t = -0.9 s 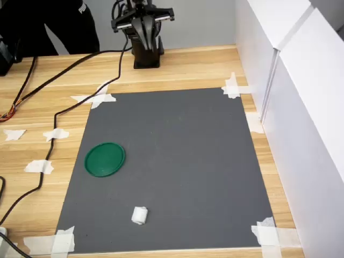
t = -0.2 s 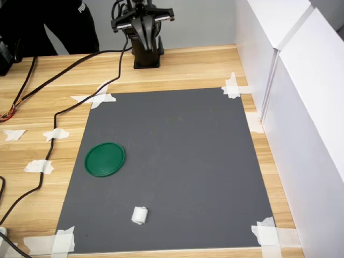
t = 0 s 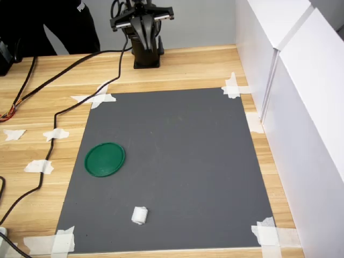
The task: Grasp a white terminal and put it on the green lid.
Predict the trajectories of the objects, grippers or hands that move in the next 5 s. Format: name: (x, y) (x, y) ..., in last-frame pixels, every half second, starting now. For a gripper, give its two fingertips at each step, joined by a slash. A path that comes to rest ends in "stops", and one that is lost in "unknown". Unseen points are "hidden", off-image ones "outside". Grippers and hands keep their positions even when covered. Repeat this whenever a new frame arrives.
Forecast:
white terminal: (140, 216) (140, 216) (140, 216) (140, 216) (140, 216) (140, 216) (140, 216) (140, 216) hidden hidden (127, 181)
gripper: (150, 54)/(150, 54) (144, 51)/(144, 51) (133, 71)/(132, 71) (146, 81)/(110, 93) (142, 124)/(99, 145) (149, 172)/(109, 197) (148, 194)/(109, 217) (154, 197)/(119, 221) (155, 203)/(122, 226) (147, 208)/(129, 221) (139, 178)/(120, 191)

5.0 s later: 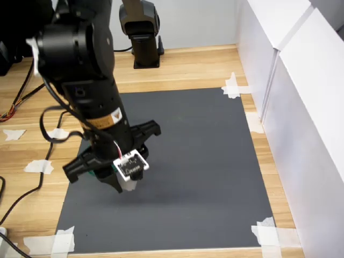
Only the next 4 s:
white terminal: (127, 181) (104, 147) (103, 147) (104, 151) stops
gripper: (139, 178)/(120, 191) (109, 143)/(89, 152) (112, 142)/(95, 151) (112, 146)/(96, 155) (114, 135)/(82, 149) (97, 49)/(89, 50) (110, 15)/(110, 15) (131, 35)/(131, 35) (138, 41)/(138, 41)

